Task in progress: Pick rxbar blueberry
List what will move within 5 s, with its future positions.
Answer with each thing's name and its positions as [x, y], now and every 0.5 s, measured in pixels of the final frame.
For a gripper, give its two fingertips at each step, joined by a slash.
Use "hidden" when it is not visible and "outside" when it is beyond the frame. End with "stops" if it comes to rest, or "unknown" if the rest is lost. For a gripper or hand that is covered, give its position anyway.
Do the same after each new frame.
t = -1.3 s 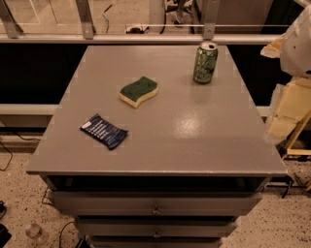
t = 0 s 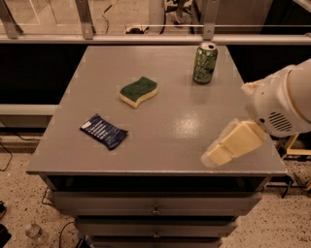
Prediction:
robot gripper: [205, 161]/[243, 88] [181, 166]/[226, 97] [163, 160]/[216, 94] [150, 153]/[208, 89] [143, 155]/[198, 94] [132, 155]/[185, 98] [117, 155]/[168, 98] [105, 158]/[155, 100] [93, 161]/[141, 103] [84, 161]/[133, 104] [81, 162]/[129, 107]

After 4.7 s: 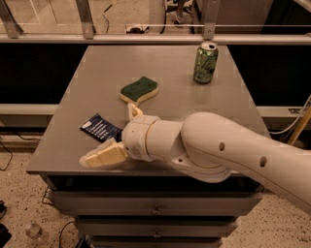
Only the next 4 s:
blue rxbar blueberry bar: [104, 132] [104, 132] [104, 132] [104, 131] [103, 129] [103, 128] [103, 128] [100, 112] [100, 94]
robot gripper: [82, 161]/[130, 105] [81, 162]/[128, 108] [83, 156]/[121, 113] [86, 148]/[117, 115] [92, 138]/[109, 119] [94, 135]/[108, 119] [95, 134]/[107, 119] [96, 120]/[107, 103] [99, 102]/[110, 84]

